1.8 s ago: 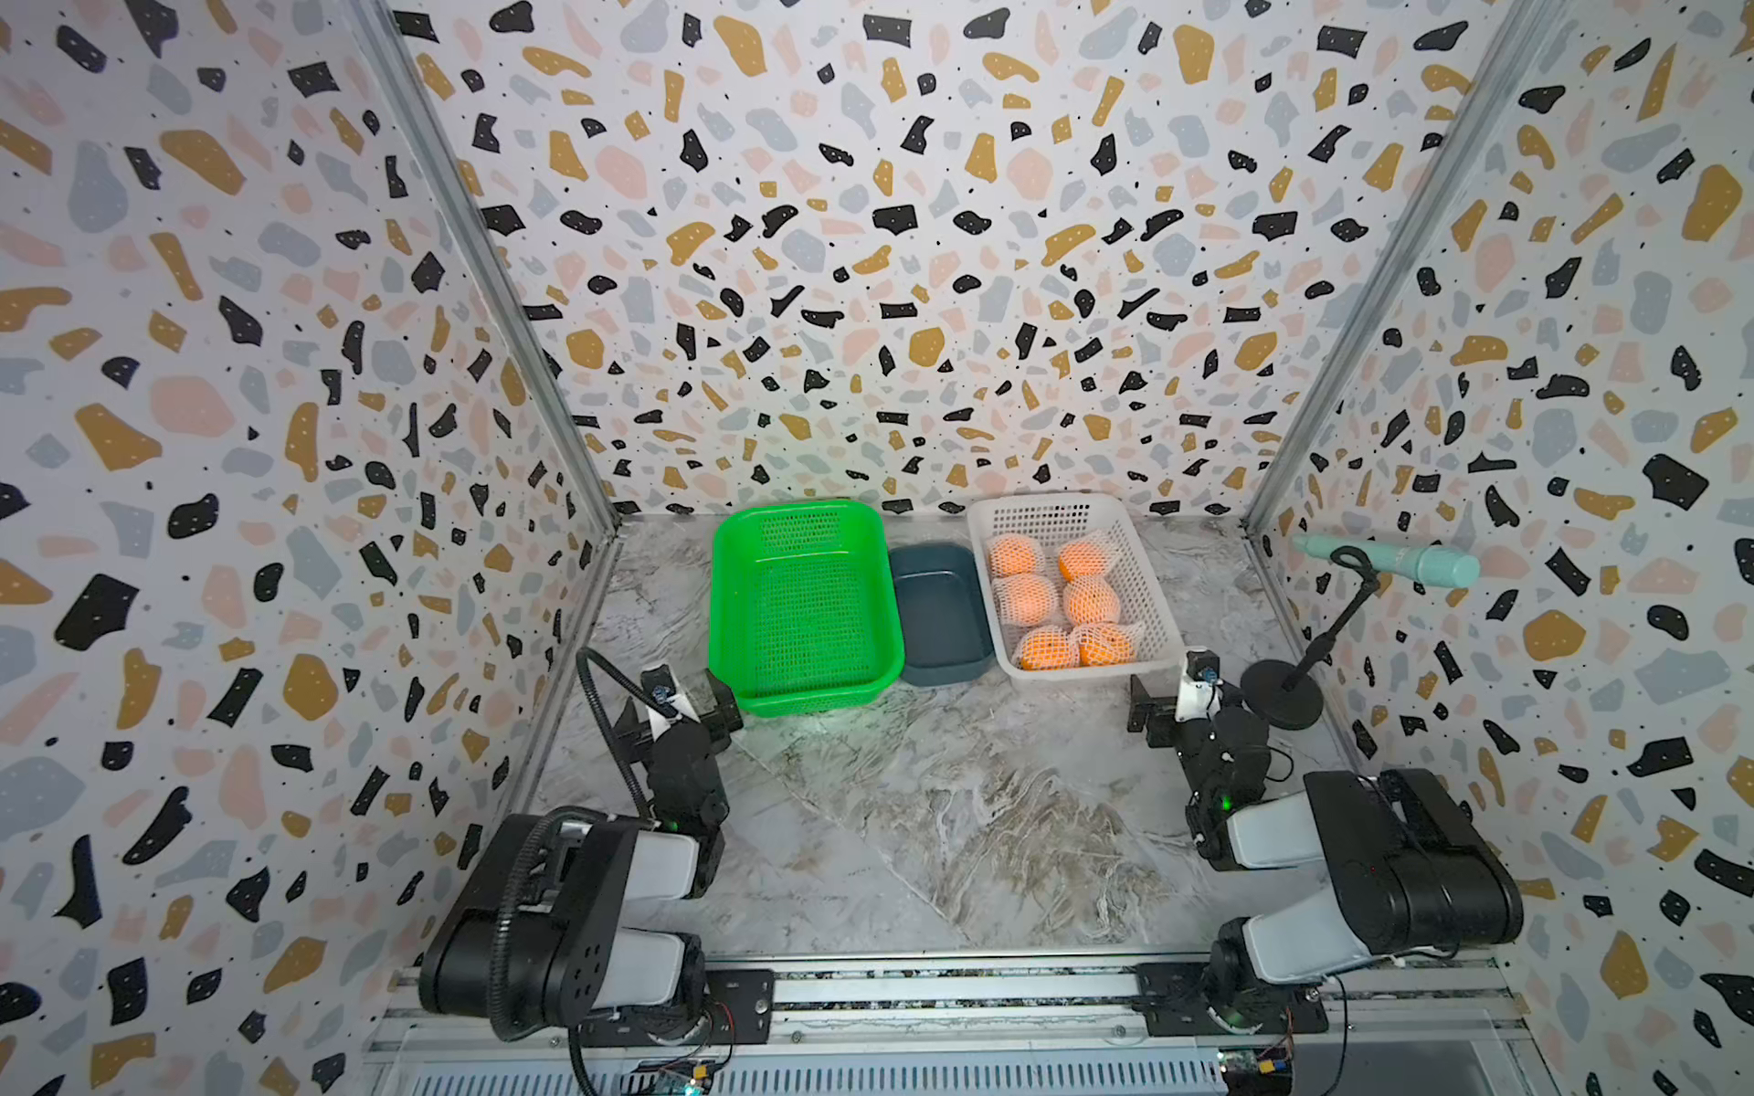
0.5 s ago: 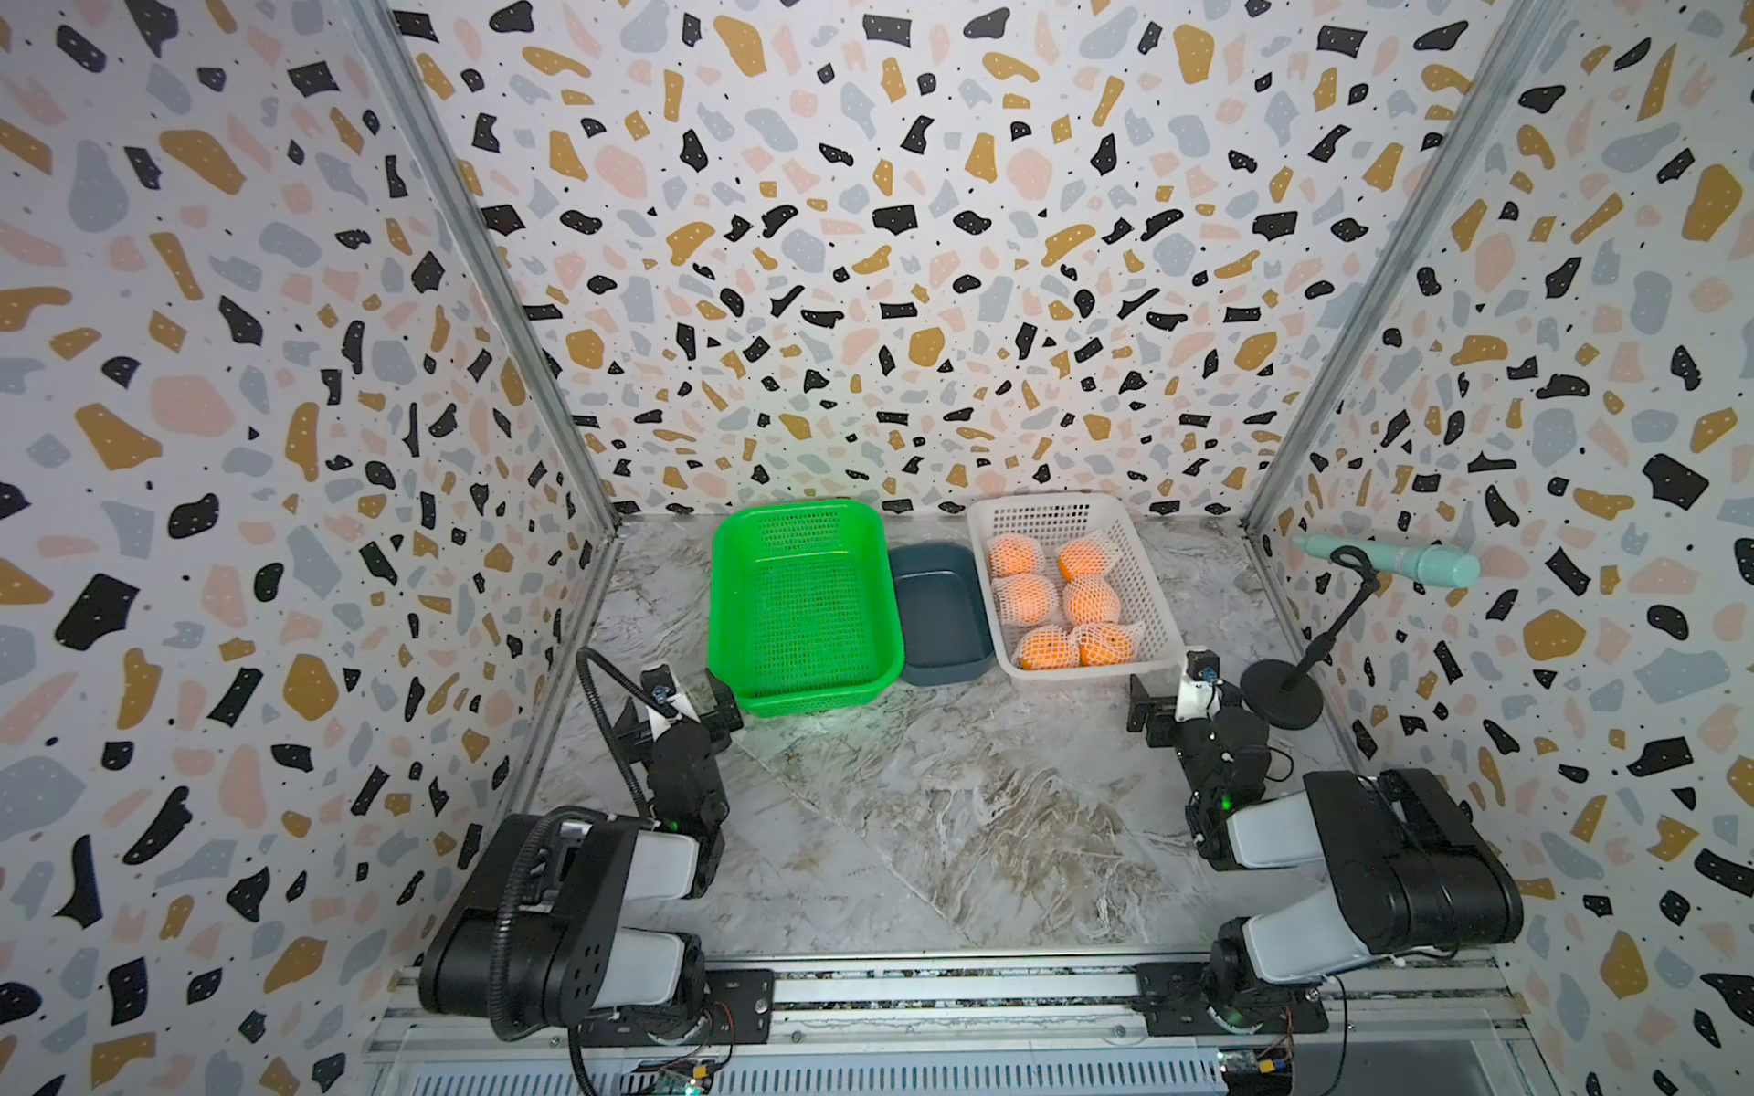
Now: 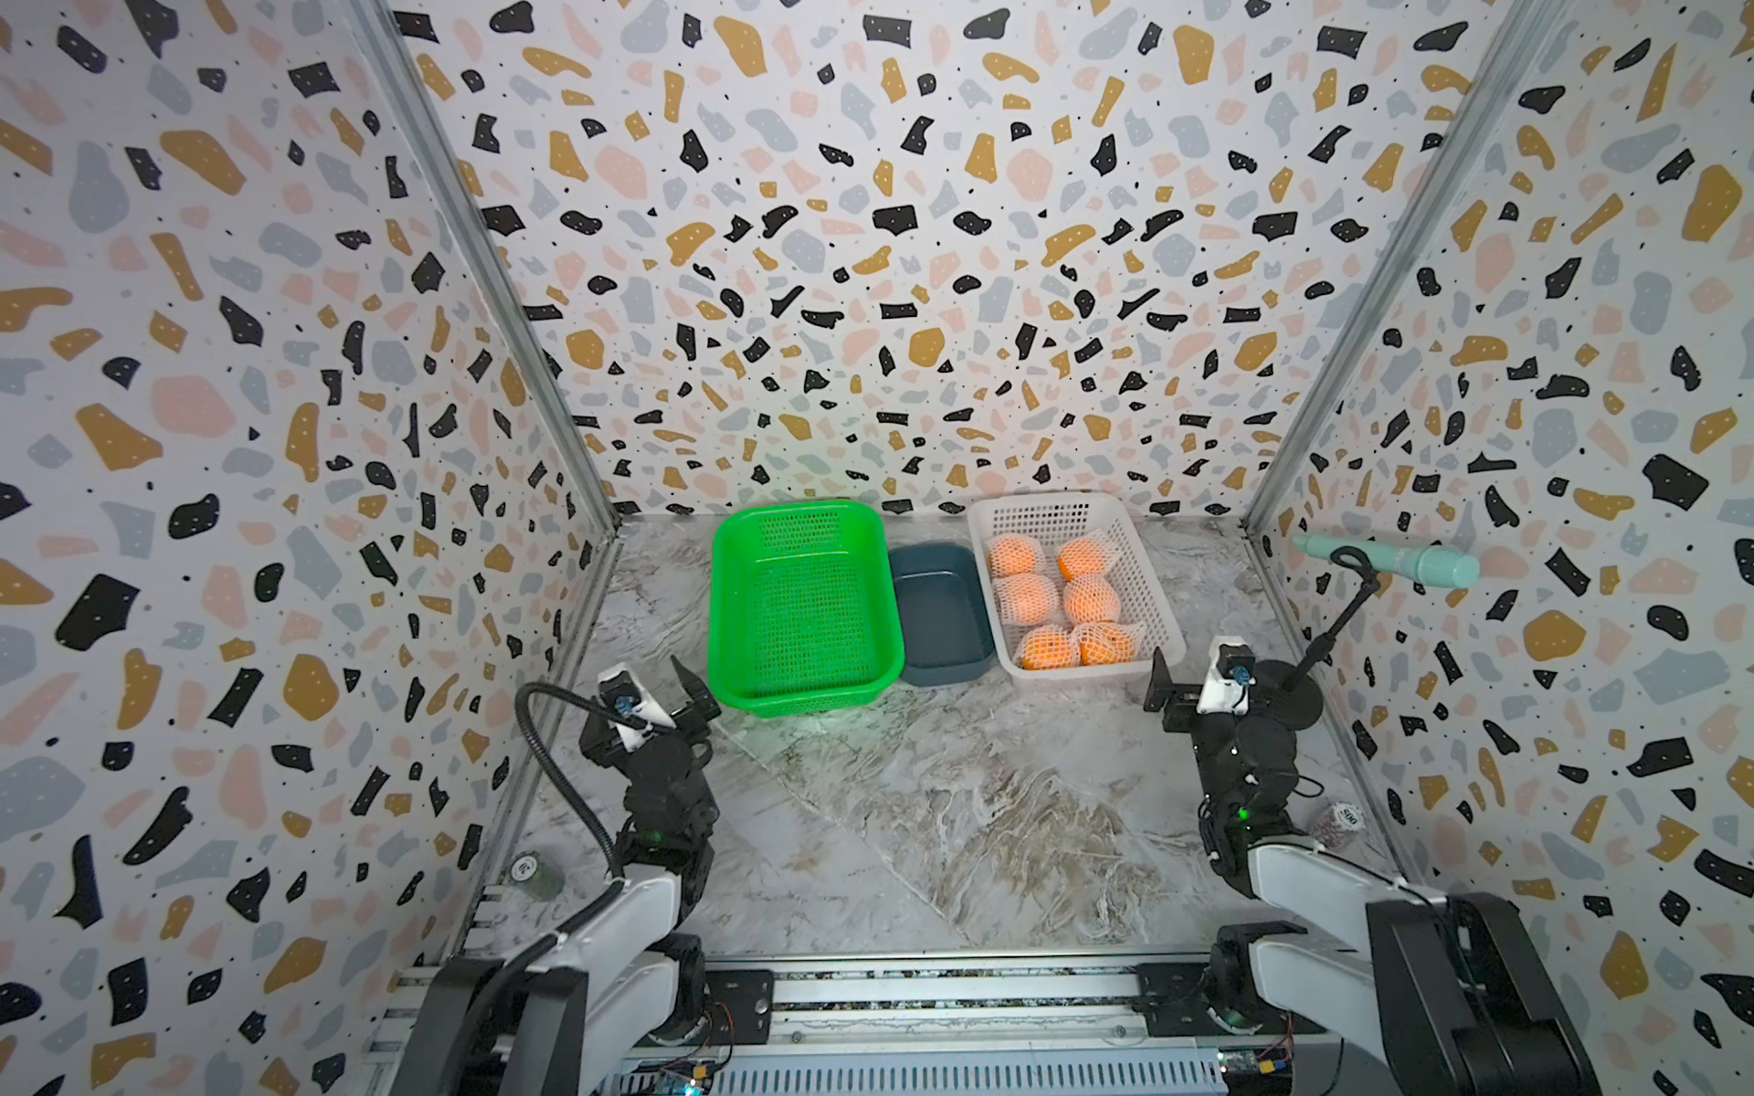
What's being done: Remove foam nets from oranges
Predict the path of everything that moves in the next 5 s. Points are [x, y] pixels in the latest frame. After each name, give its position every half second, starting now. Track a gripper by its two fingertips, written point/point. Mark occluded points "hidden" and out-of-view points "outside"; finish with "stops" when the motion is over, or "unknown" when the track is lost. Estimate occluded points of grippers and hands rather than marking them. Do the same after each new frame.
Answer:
left gripper: [671, 655]/[592, 696] [689, 615]/[608, 645] [720, 586]/[646, 618] [759, 595]/[725, 620] [765, 600]/[738, 621] [765, 600]/[737, 622] [773, 608]/[745, 627] stops
right gripper: [1157, 649]/[1241, 652] [1136, 613]/[1216, 611] [1104, 586]/[1173, 579] [1062, 582]/[1114, 574] [1062, 583]/[1111, 575] [1069, 586]/[1118, 578] [1063, 595]/[1115, 589] [1061, 603]/[1113, 597] [1066, 597]/[1115, 589] [1062, 586]/[1111, 576] [1058, 574]/[1108, 564]

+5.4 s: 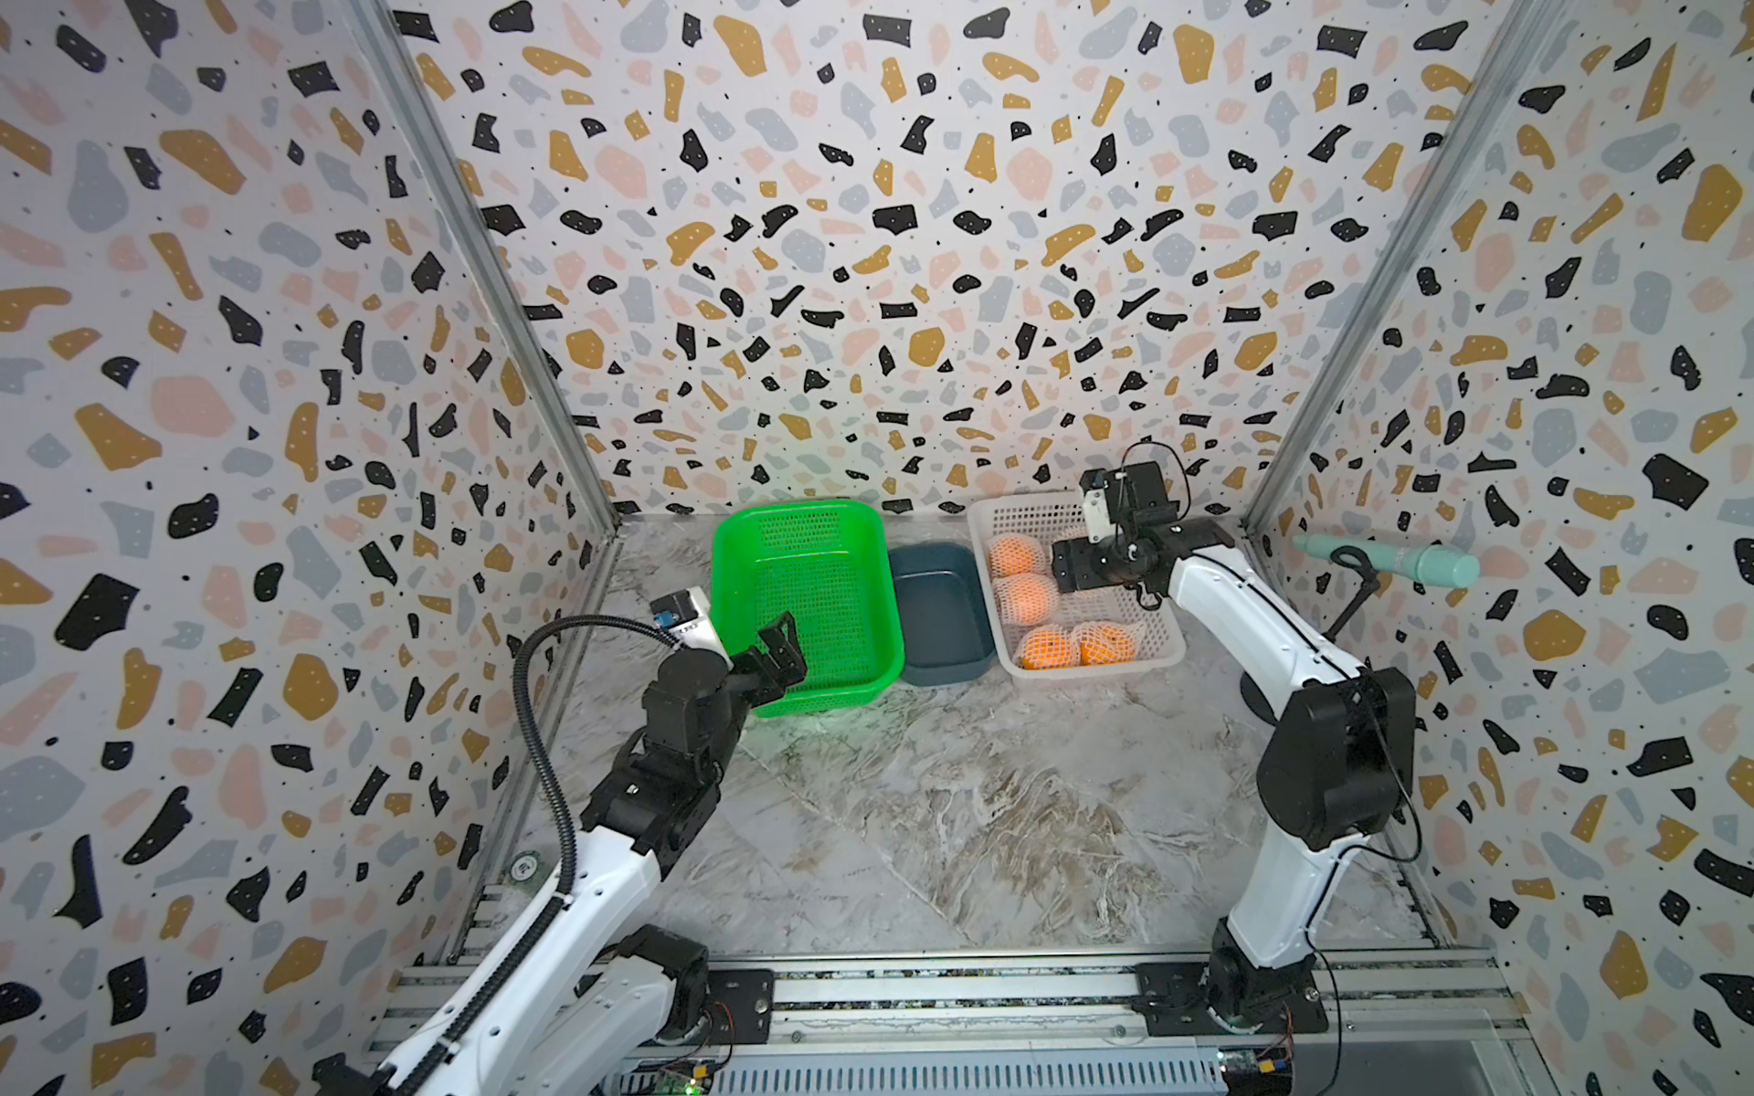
orange: [1083, 562] [1021, 589] [963, 683] [937, 749] [931, 769] [926, 789] [920, 804] stops
white foam net: [1083, 562] [1021, 589] [963, 683] [937, 749] [931, 769] [926, 789] [922, 804] stops
left gripper: [789, 614]/[762, 630] [803, 606]/[774, 622] [817, 605]/[787, 621] [826, 621]/[797, 634] [832, 642]/[805, 650] [839, 663]/[813, 665] [846, 680]/[822, 680] [866, 715]/[840, 711] [890, 749]/[860, 742] [906, 766]/[875, 759] [916, 777]/[889, 772]
right gripper: [1055, 564]/[1104, 553] [1002, 603]/[1045, 578] [950, 709]/[986, 672] [926, 779]/[957, 737] [920, 799]/[949, 755] [915, 819]/[941, 774] [916, 826]/[941, 781] [928, 838]/[953, 786] [951, 835]/[969, 801] [957, 829]/[970, 812] [951, 827]/[961, 815]

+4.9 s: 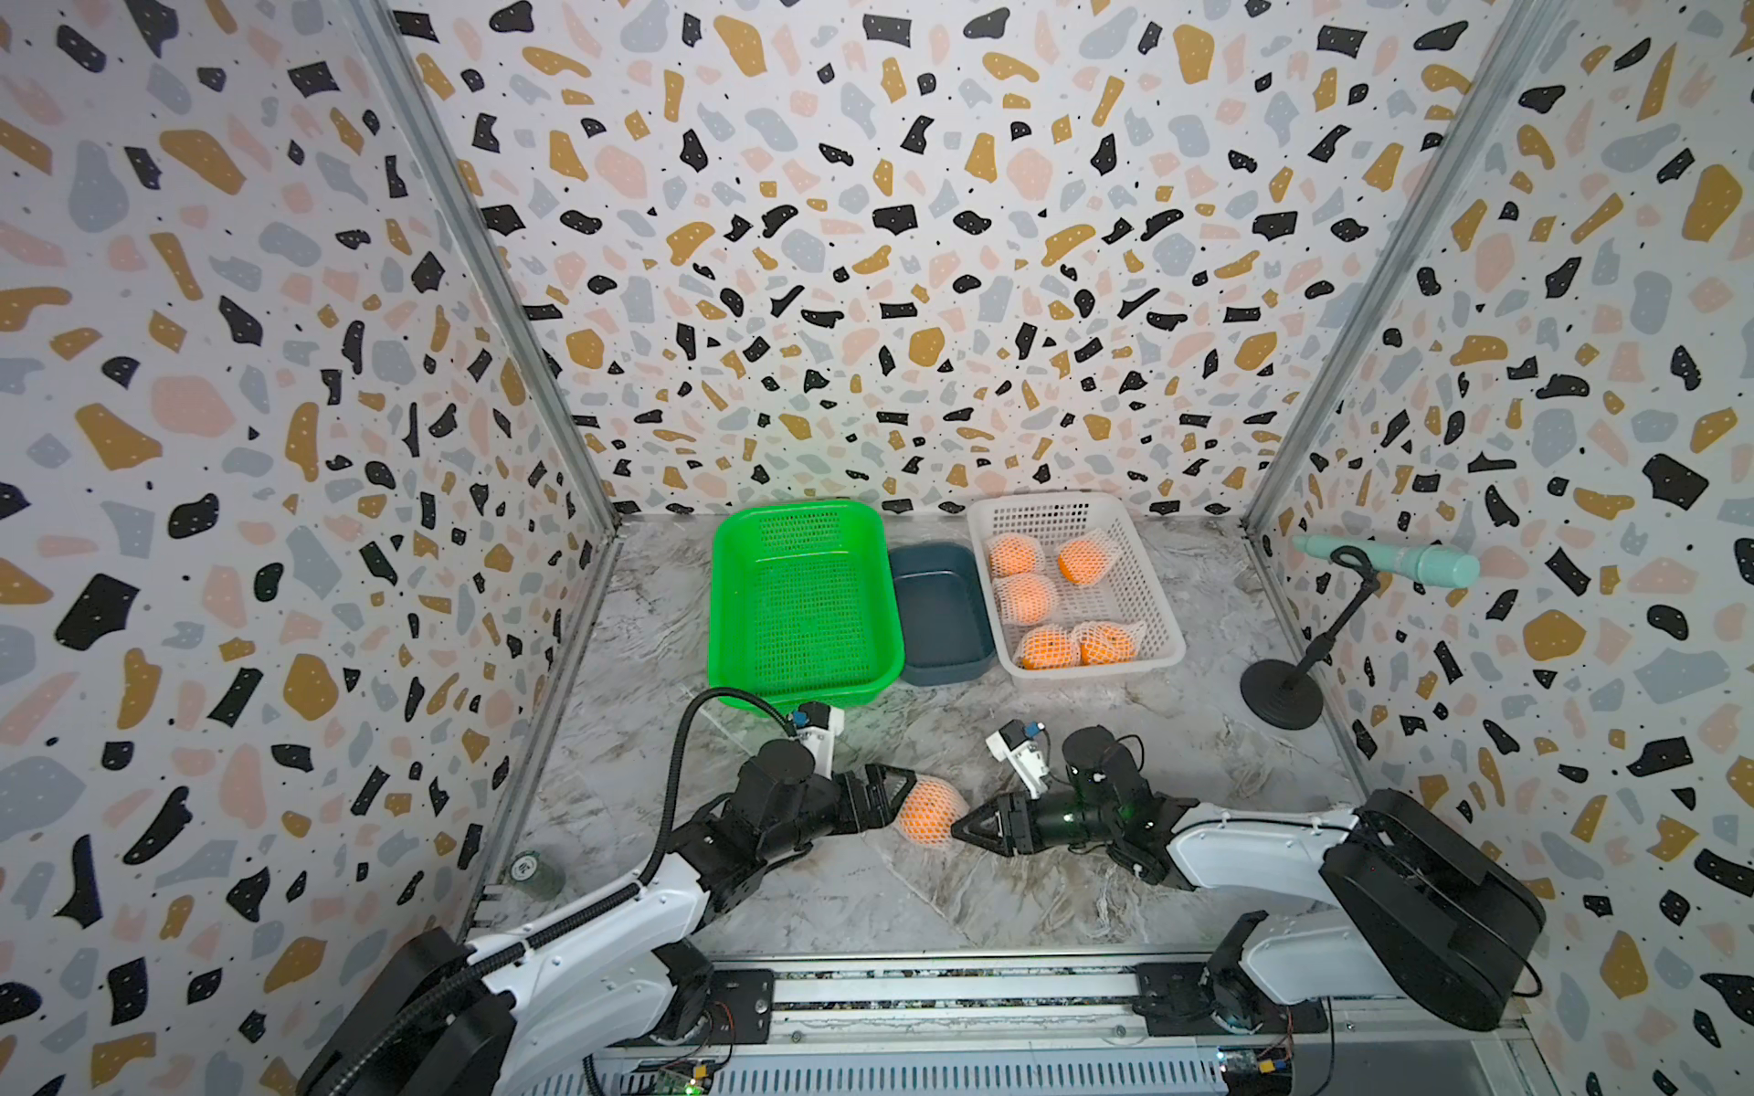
left gripper: [915, 775]/[888, 770] [920, 785]/[895, 779] [924, 786]/[899, 781] [915, 787]/[895, 782] [906, 786]/[890, 781] [918, 778]/[896, 775] [929, 789]/[913, 786] [943, 795]/[924, 784] stops
right gripper: [951, 830]/[962, 817] [949, 814]/[955, 807] [951, 794]/[955, 791] [964, 782]/[966, 779] stops

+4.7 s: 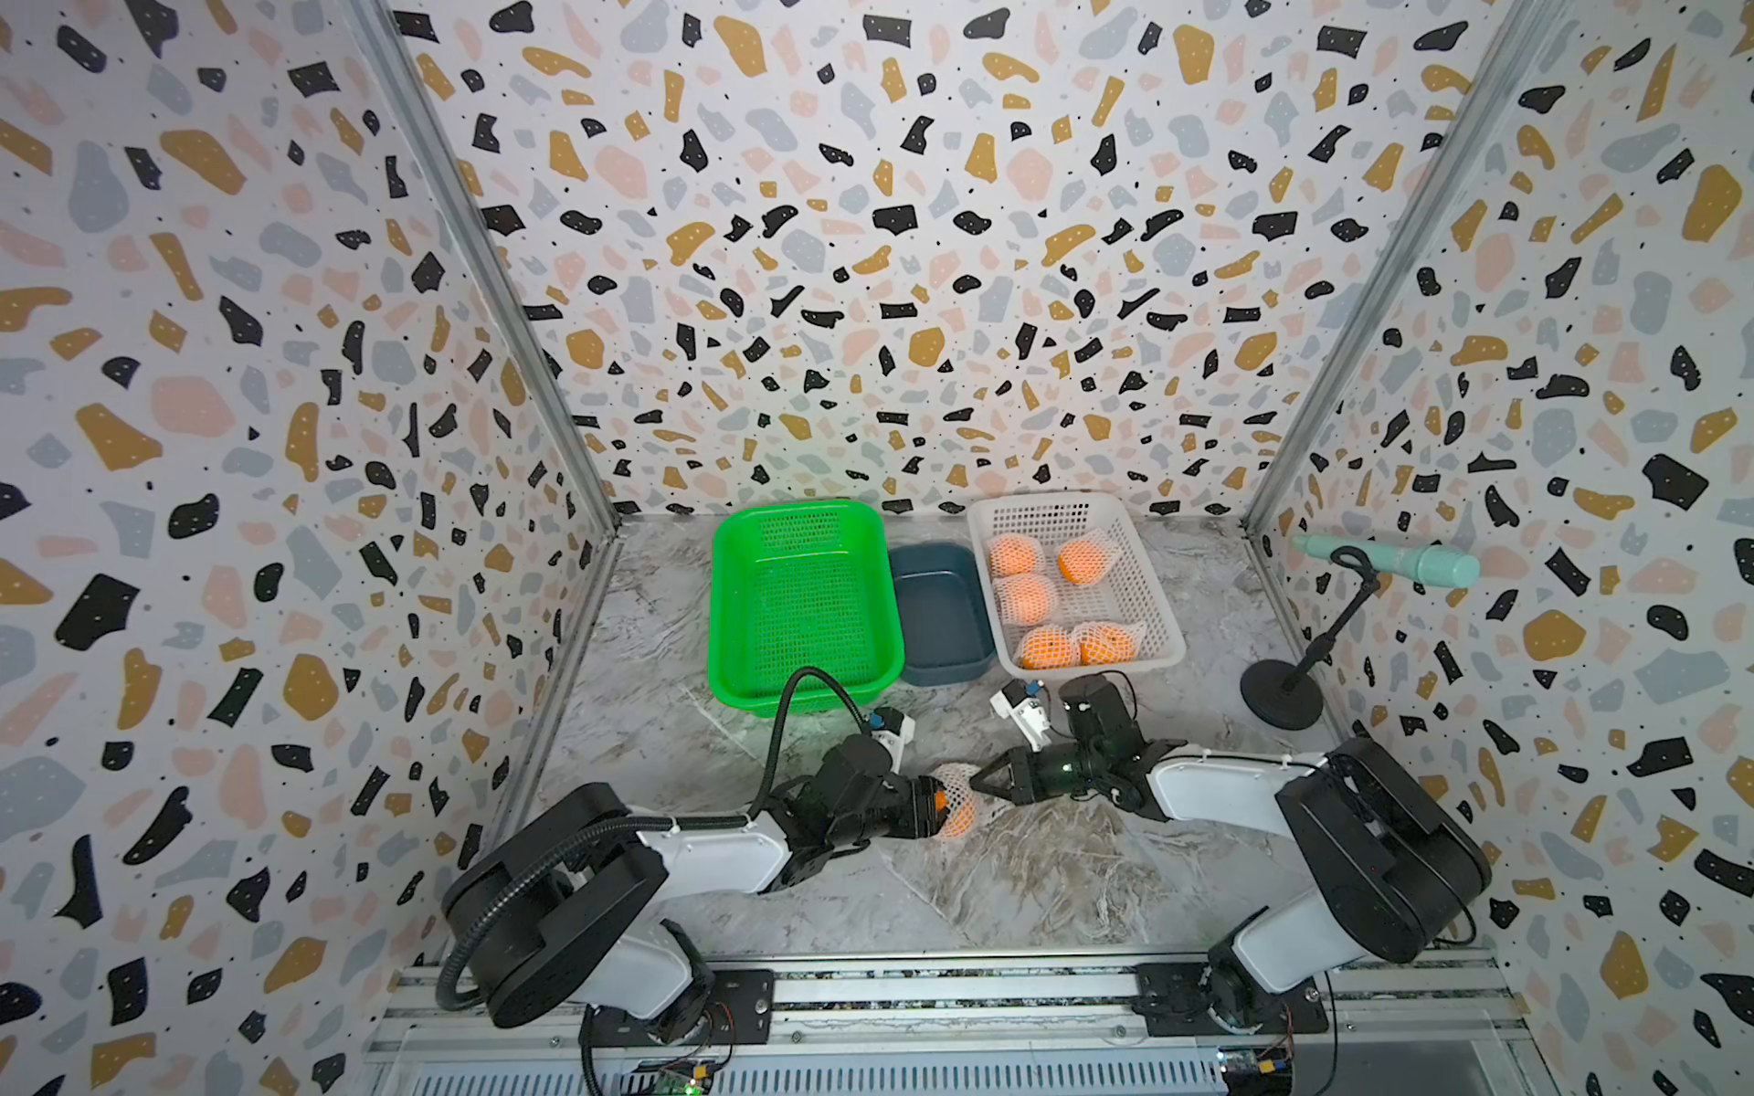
white foam net: [954, 803] [956, 800] [963, 792] [980, 775] [995, 723] [972, 640] [941, 599] [935, 605] [930, 610] stops
right gripper: [970, 784]/[973, 781] [978, 784]/[981, 781] [989, 782]/[991, 779] [1006, 770]/[1009, 767] [1019, 723]/[1022, 720] [992, 648]/[995, 646] [955, 606]/[959, 603] [946, 608]/[950, 604] [936, 611]/[942, 605] [932, 611]/[942, 597] [950, 629]/[963, 613]

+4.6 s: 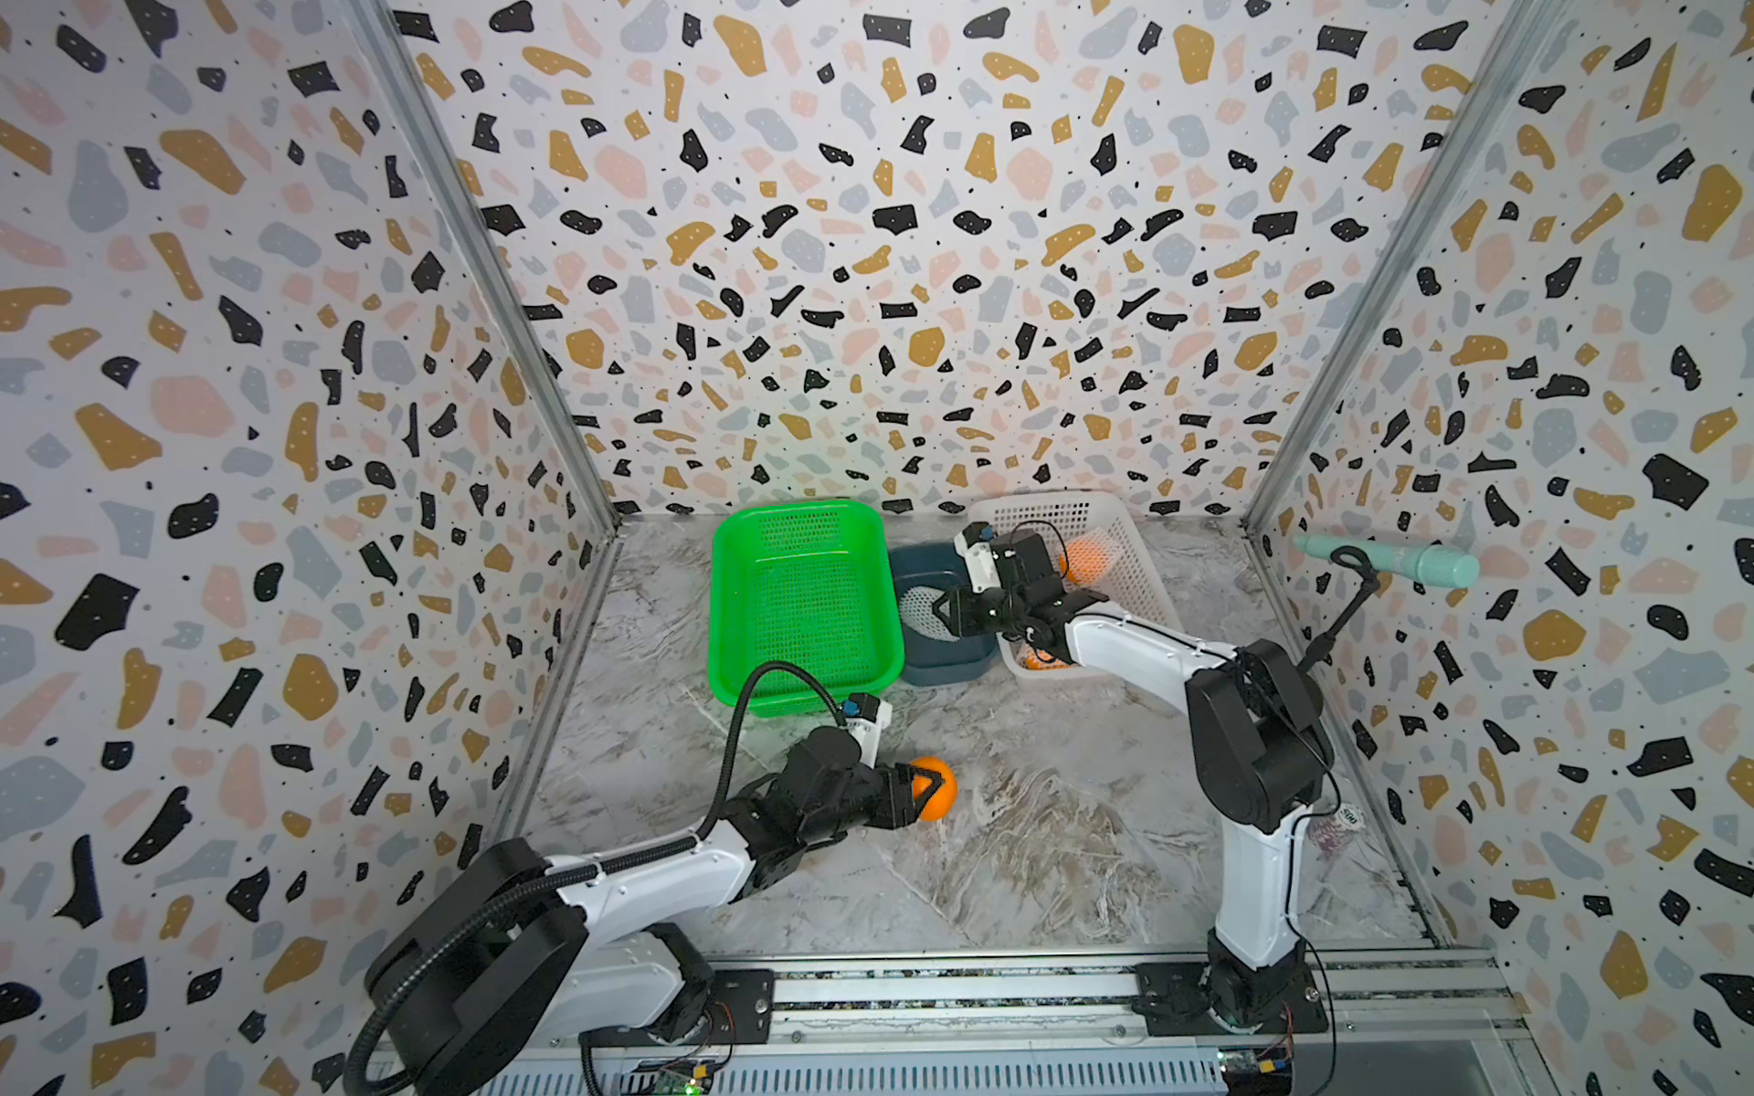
orange: [926, 789] [929, 780] [933, 770] [930, 714] [891, 612] [837, 573] stops
left gripper: [943, 778]/[921, 762] [945, 769]/[923, 752] [947, 759]/[925, 743] [942, 703]/[921, 689] [899, 601]/[880, 589] [846, 562]/[826, 547] [846, 558]/[824, 537] [840, 543]/[815, 522] [848, 570]/[823, 556] [873, 629]/[847, 623] [898, 690]/[870, 690]
right gripper: [932, 611]/[943, 595] [955, 633]/[968, 618] [978, 655]/[993, 641] [1015, 673]/[1034, 661] [1054, 684]/[1076, 676] [1062, 696]/[1084, 688] [1067, 706]/[1089, 698] [1072, 705]/[1094, 697] [1081, 693]/[1102, 685] [1093, 680]/[1113, 671] [1100, 669]/[1120, 660]

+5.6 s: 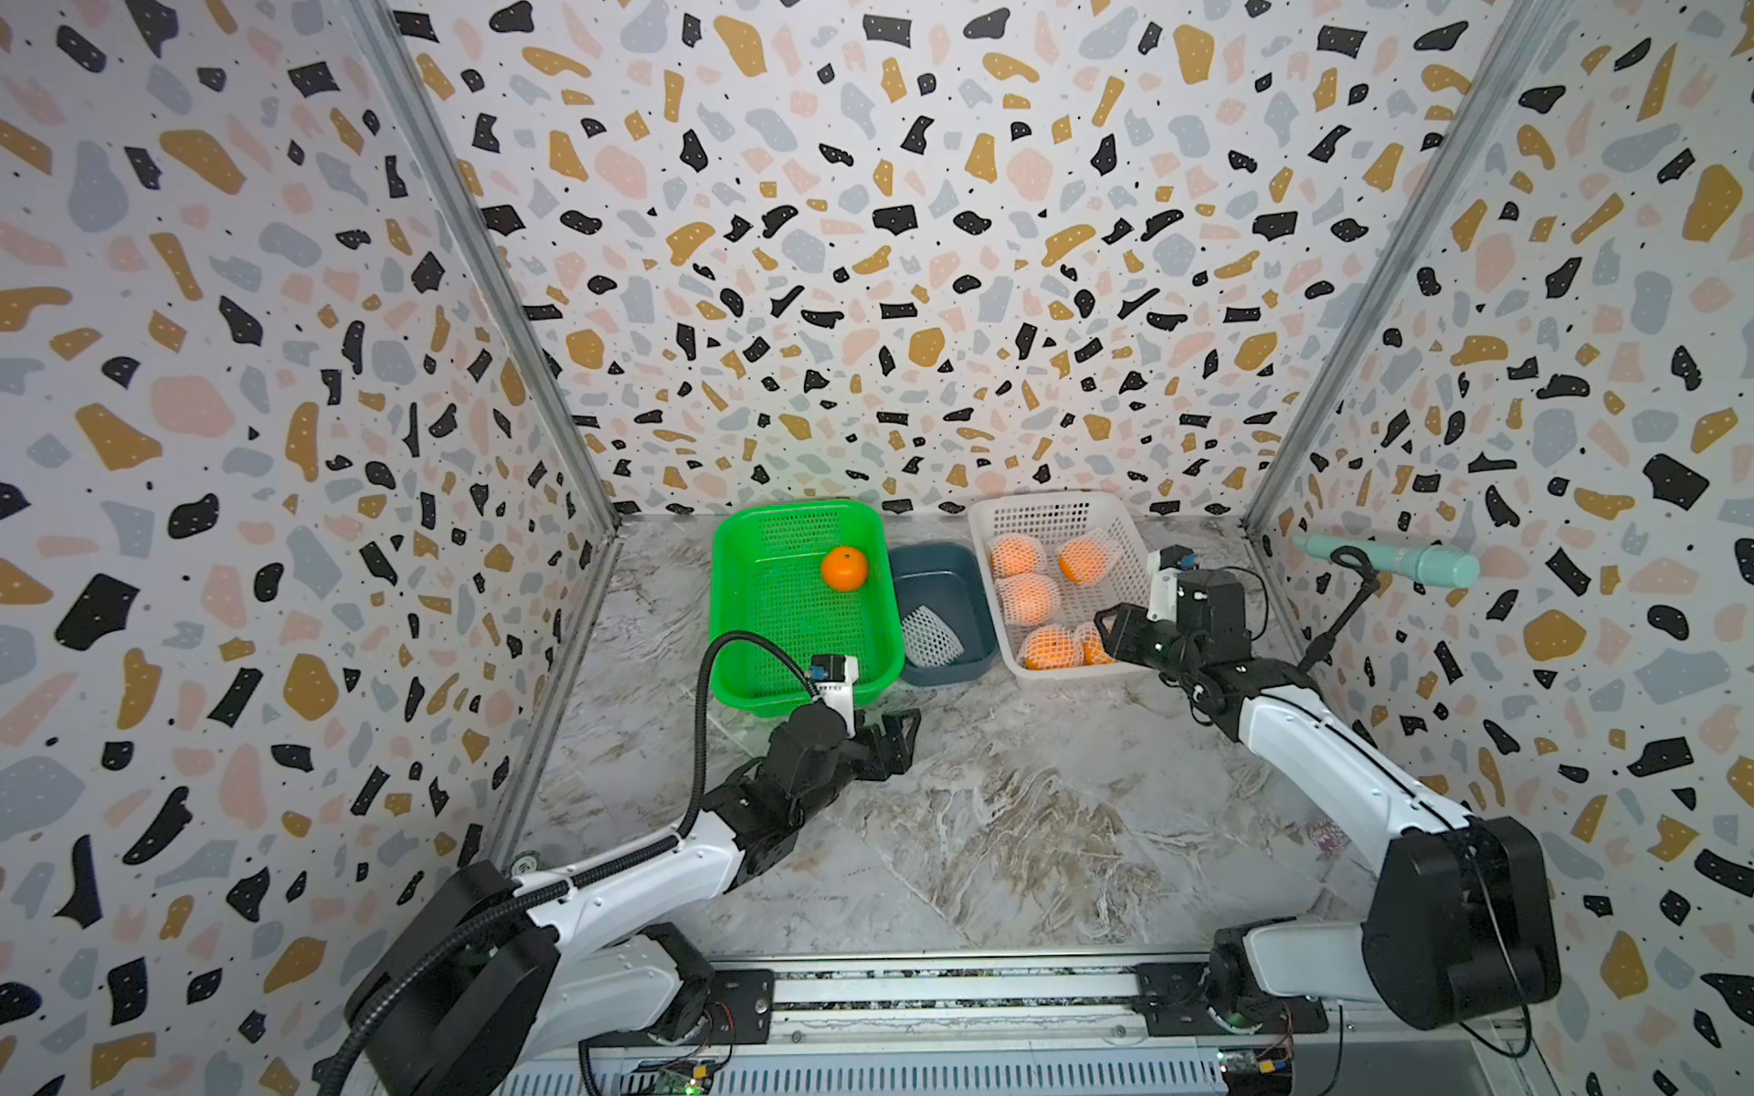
right gripper: [1093, 619]/[1115, 606] [1091, 586]/[1115, 564] [1071, 565]/[1098, 543] [1060, 563]/[1089, 537] [1055, 556]/[1085, 531] [1055, 554]/[1085, 528] [1055, 553]/[1085, 526] [1052, 550]/[1082, 523] stops

